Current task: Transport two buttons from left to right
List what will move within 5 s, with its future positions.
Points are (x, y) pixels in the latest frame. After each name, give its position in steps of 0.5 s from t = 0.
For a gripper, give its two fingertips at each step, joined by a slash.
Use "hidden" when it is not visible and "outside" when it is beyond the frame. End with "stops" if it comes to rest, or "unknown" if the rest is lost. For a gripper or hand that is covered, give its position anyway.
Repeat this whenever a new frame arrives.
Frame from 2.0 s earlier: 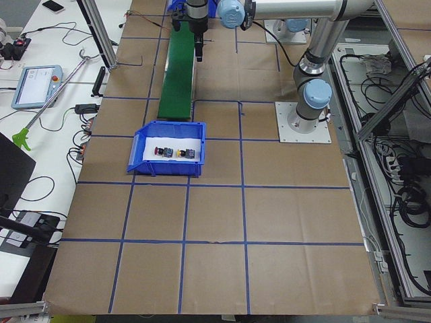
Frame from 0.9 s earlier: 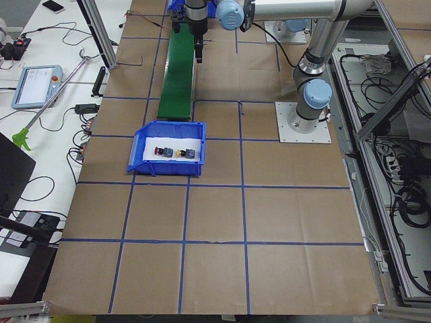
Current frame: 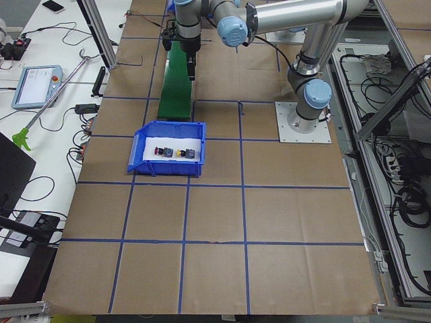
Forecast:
yellow push button: (186, 153) (186, 153) (186, 153) (186, 153) (186, 153) (186, 153) (186, 154) (186, 154) (186, 155) (181, 136) (177, 117)
robot's left gripper: (190, 84)/(190, 69) (176, 102)/(177, 86) (172, 129)/(174, 111) (173, 142)/(176, 123) (180, 150)/(183, 132) (185, 157)/(187, 140) (188, 163)/(189, 146) (186, 162)/(187, 148) (184, 158)/(185, 151) (184, 146)/(185, 139) (175, 122)/(177, 115)

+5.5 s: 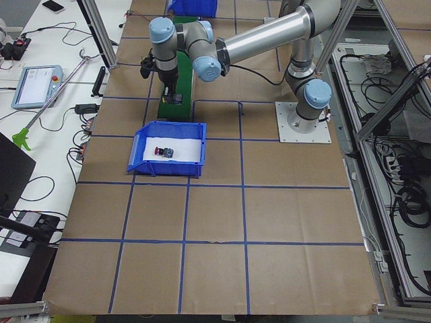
yellow push button: (172, 99) (176, 88) (178, 80) (177, 82) (177, 83) (177, 82) (177, 79) hidden hidden hidden (179, 66)
robot's left gripper: (173, 98)/(174, 92) (178, 84)/(179, 79) (176, 92)/(177, 87) (172, 92)/(173, 82) (172, 80)/(175, 66) (173, 71)/(175, 57) (166, 92)/(168, 76) (164, 121)/(167, 104) (161, 144)/(165, 126) (162, 153)/(166, 136) (163, 160)/(167, 143)

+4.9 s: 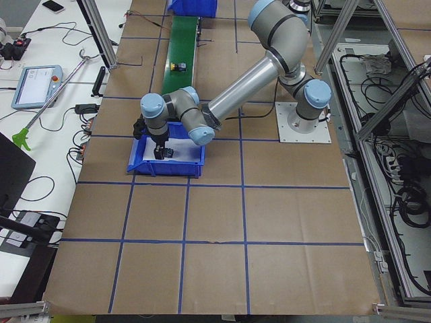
yellow push button: (178, 67) (179, 63) (179, 60) (179, 57) hidden hidden hidden hidden hidden hidden hidden
red push button: (164, 152) (163, 152) (163, 148) (165, 134) (166, 115) (167, 97) (168, 84) (171, 88) (173, 90) (175, 88) (175, 86)
robot's left gripper: (163, 159)/(167, 142) (164, 158)/(167, 147) (162, 155)/(164, 148) (165, 141)/(167, 133) (168, 129)/(169, 120) (167, 103)/(167, 96) (172, 85)/(171, 79) (173, 89)/(172, 83) (175, 96)/(174, 90) (174, 95)/(172, 82) (179, 79)/(176, 65)
robot's right gripper: outside outside outside outside outside outside (213, 3)/outside (207, 6)/outside (202, 9)/(203, 1) (197, 12)/(199, 5) (183, 23)/(185, 15)

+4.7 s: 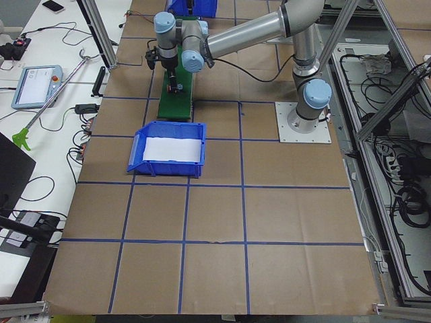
red push button: (175, 87) (176, 85) (176, 81) (176, 79) (177, 76) (177, 73) (177, 69) (177, 67) (178, 64) (178, 61) (178, 59)
robot's left gripper: (175, 89)/(172, 76) (184, 71)/(181, 58) (195, 60)/(193, 47) (201, 61)/(198, 47) stops
robot's right gripper: (190, 16)/(192, 9) (180, 27)/(182, 20) (182, 31)/(184, 24) (184, 36)/(186, 29) (185, 37)/(186, 32) (182, 13)/(183, 9) outside outside outside (207, 4)/(207, 2) (207, 5)/(207, 2)

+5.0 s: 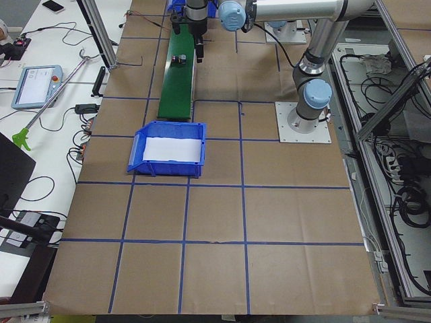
red push button: (178, 59) (179, 56) (179, 53) (180, 51) (180, 49) (180, 47) (180, 44) (181, 41) (181, 39) (181, 37) (181, 34)
robot's right gripper: (207, 5)/(207, 2) (205, 3)/outside outside outside outside (184, 8)/(185, 1) (186, 15)/(188, 7) (185, 18)/(187, 10) (183, 21)/(185, 14) (185, 27)/(186, 20) (182, 32)/(183, 25)

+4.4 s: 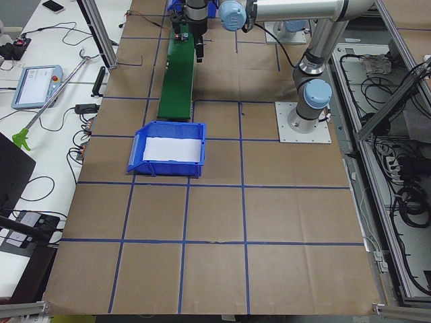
robot's right gripper: (185, 26)/(187, 19) (182, 31)/(183, 24) (183, 37)/(184, 30) (183, 33)/(184, 29) (180, 5)/(181, 2) outside outside outside (188, 3)/outside (188, 4)/(188, 1) outside

